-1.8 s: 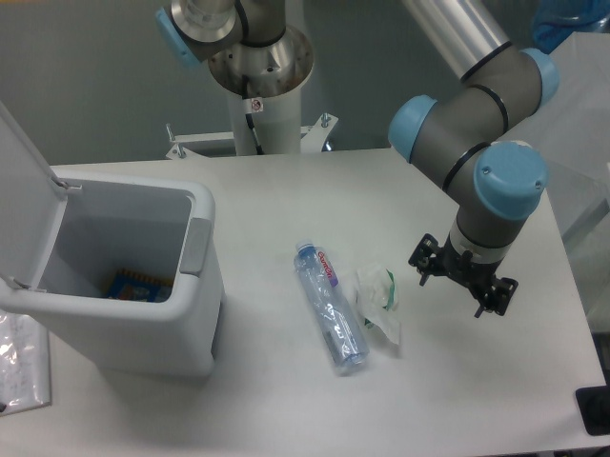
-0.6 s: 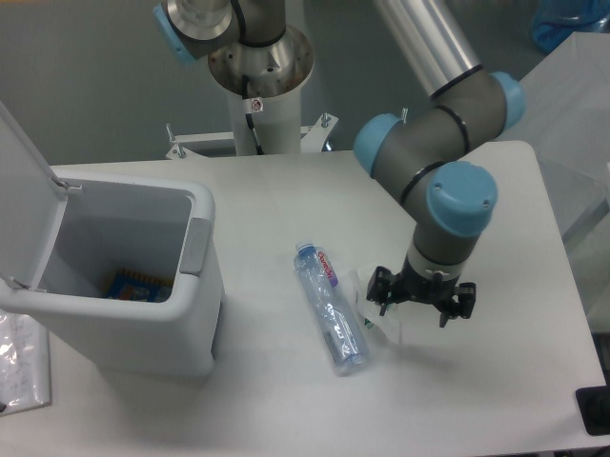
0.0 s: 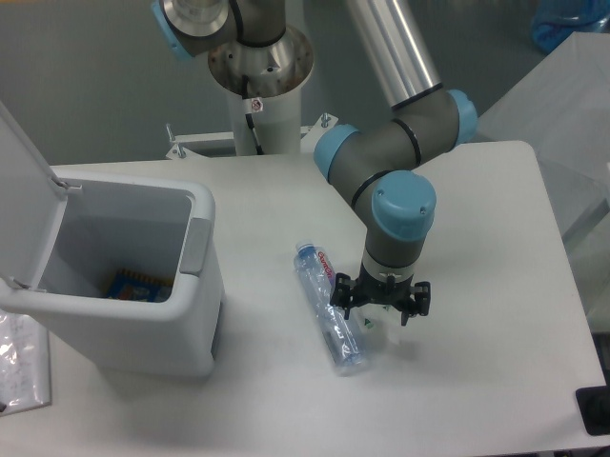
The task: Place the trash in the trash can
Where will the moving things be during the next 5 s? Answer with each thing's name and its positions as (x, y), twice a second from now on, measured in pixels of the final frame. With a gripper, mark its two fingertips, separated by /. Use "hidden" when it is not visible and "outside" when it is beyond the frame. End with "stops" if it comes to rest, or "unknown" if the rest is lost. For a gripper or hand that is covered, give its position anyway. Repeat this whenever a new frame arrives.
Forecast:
crumpled white and green wrapper: (378, 304) (378, 304) (398, 314) (405, 325) (369, 327) (241, 276) (153, 260) (130, 277) (129, 284) stops
gripper: (399, 320)/(347, 313) (390, 319)/(364, 317) (384, 301)/(384, 301) (397, 319)/(397, 319) (363, 311)/(363, 311) (223, 242)/(223, 242) (115, 215)/(93, 205) (144, 223)/(69, 186) (344, 282)/(271, 264) (429, 338)/(367, 332) (427, 345)/(372, 343)

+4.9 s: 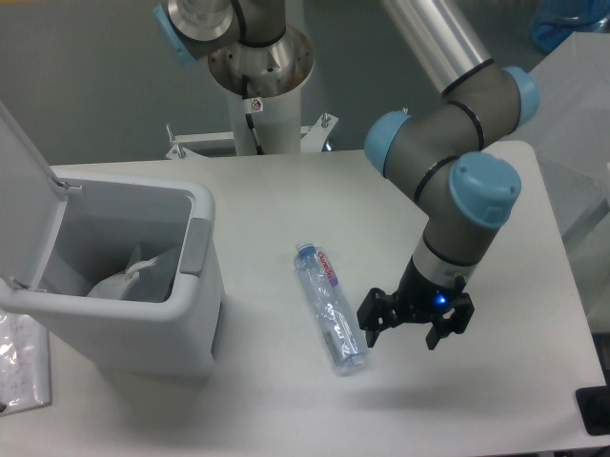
clear plastic bottle: (331, 308) (331, 308) (331, 308) (331, 308) (331, 308) (336, 305) (341, 303) (355, 310) (342, 308) (302, 294) (260, 288)
gripper: (430, 347)/(374, 345) (412, 329)/(360, 324) (383, 340)/(333, 334) (371, 343)/(322, 341) (374, 351)/(325, 349) (367, 353)/(330, 352) (366, 355)/(332, 354) (383, 367)/(347, 365) (418, 383)/(371, 376) (366, 343)/(308, 321) (237, 288)/(178, 249)

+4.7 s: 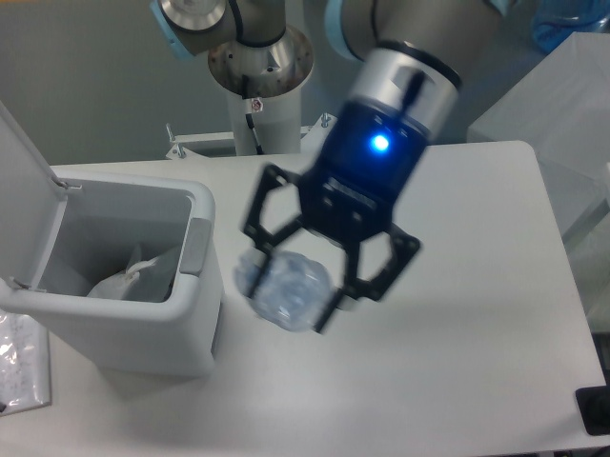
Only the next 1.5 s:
clear plastic bottle: (284, 288) (240, 287) (196, 286) (152, 285)
gripper: (324, 331)/(265, 301) (165, 269)/(107, 227) (113, 269)/(60, 221) (127, 265)/(59, 203)

